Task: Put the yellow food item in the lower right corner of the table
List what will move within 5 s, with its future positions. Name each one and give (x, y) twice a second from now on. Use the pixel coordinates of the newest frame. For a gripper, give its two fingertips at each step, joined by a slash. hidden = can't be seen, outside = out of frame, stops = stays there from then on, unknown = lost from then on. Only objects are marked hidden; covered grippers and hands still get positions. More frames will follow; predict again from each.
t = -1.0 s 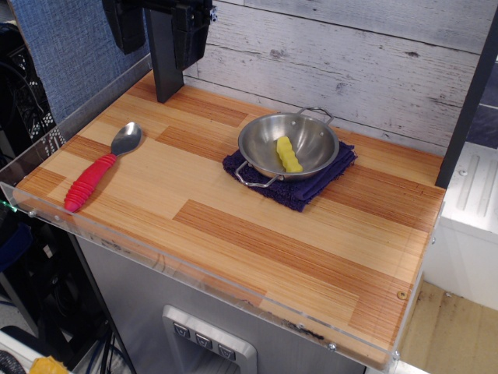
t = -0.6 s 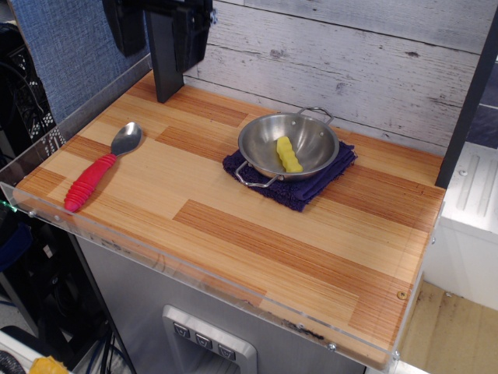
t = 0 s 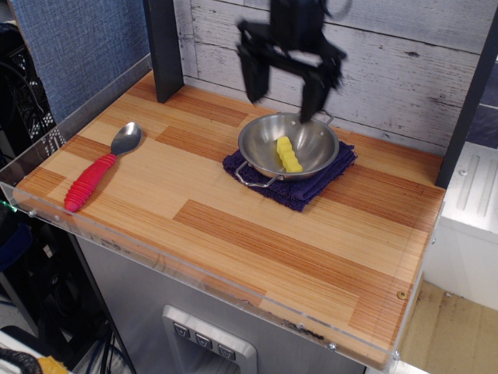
yellow crinkle fry: (289, 155) (288, 155) (284, 153) (291, 155) (297, 157) (301, 158) (303, 159) (293, 153) (291, 118) (284, 224) (300, 263)
steel two-handled pan: (288, 146) (287, 146) (283, 143) (291, 146) (299, 148) (304, 150) (305, 151) (298, 150) stops
black robot gripper: (255, 101)/(307, 122) (253, 132)/(298, 153) (240, 139)/(281, 160) (255, 138)/(300, 159) (270, 137)/(319, 158) (279, 146)/(322, 163) (284, 163)/(315, 173) (279, 163)/(300, 170) (280, 127)/(303, 133) (272, 231)/(294, 242) (287, 270)/(312, 280)

